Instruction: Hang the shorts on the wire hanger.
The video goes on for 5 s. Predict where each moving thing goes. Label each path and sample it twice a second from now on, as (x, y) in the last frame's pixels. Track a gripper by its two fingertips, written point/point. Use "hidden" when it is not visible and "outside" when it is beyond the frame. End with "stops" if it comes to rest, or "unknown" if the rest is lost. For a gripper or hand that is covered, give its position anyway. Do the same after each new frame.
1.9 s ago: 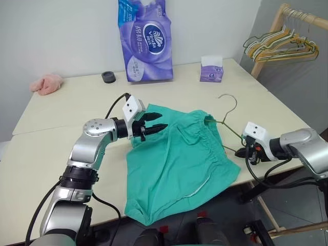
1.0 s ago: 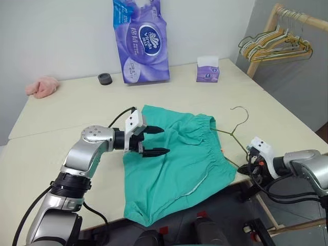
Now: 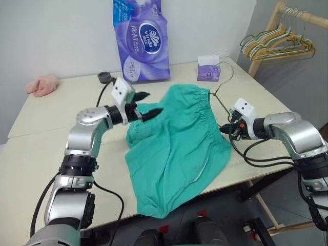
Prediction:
green shorts: (177, 149) (172, 159) stops
green wire hanger: (209, 103) (196, 125) (187, 135) (183, 135) (179, 135) (175, 134) (174, 134) (173, 135) (173, 135) (175, 130) (177, 135)
left gripper: (150, 94)/(163, 109) (164, 110)/(169, 130) (170, 122)/(170, 142) (167, 125)/(168, 140) (164, 129)/(165, 137) (160, 130)/(160, 135) (158, 131)/(159, 136) (157, 131)/(157, 136) (157, 132)/(157, 136) (163, 127)/(163, 131) (165, 132)/(165, 135)
right gripper: (219, 129)/(220, 127) (212, 139)/(213, 135) (213, 143)/(215, 136) (225, 144)/(229, 129) (237, 144)/(243, 121) (236, 154)/(244, 137) (230, 155)/(237, 144) (224, 156)/(230, 151) (218, 145)/(220, 141) (201, 144)/(203, 140) (205, 148)/(211, 137)

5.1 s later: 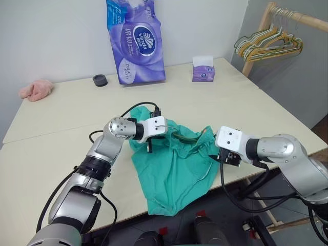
green shorts: (173, 161) (172, 162) (172, 162) (172, 162) (174, 162) (181, 162) (186, 164) (193, 164) (204, 163) (215, 162) (255, 148)
green wire hanger: (178, 137) (178, 138) (177, 140) (176, 137) (175, 129) (186, 131) (189, 131) (198, 131) (216, 128) (233, 126) (252, 123)
left gripper: (166, 134)/(166, 138) (166, 134)/(167, 138) (167, 134)/(167, 138) (167, 132)/(168, 138) (162, 126)/(165, 135) (155, 124)/(159, 136) (162, 126)/(164, 134) (164, 125)/(165, 130) (173, 125)/(175, 134) (181, 125)/(185, 139) (209, 120)/(214, 138)
right gripper: (208, 155)/(214, 136) (204, 157)/(209, 137) (199, 158)/(203, 139) (199, 147)/(201, 144) (204, 142)/(206, 139) (216, 145)/(217, 142) (222, 150)/(224, 147) (229, 155)/(230, 151) (239, 156)/(241, 153) (250, 157)/(251, 155) (262, 157)/(264, 155)

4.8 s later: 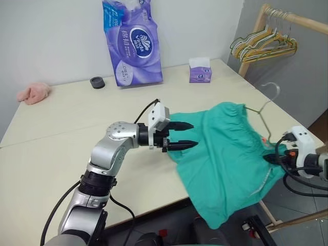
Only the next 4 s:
green shorts: (227, 161) (297, 128) (320, 126) (318, 143) (316, 141) (315, 145) (310, 145) (317, 174) (322, 192)
left gripper: (194, 127)/(198, 143) (230, 111)/(238, 130) (270, 97)/(276, 122) (292, 96)/(296, 125) (301, 104)/(303, 134) (300, 106)/(301, 135) (238, 92)/(246, 112) (142, 113)/(161, 118) (92, 127)/(115, 125)
right gripper: (262, 157)/(264, 155) outside outside outside outside outside (298, 69)/(317, 61) (234, 101)/(253, 95) (200, 118)/(218, 112)

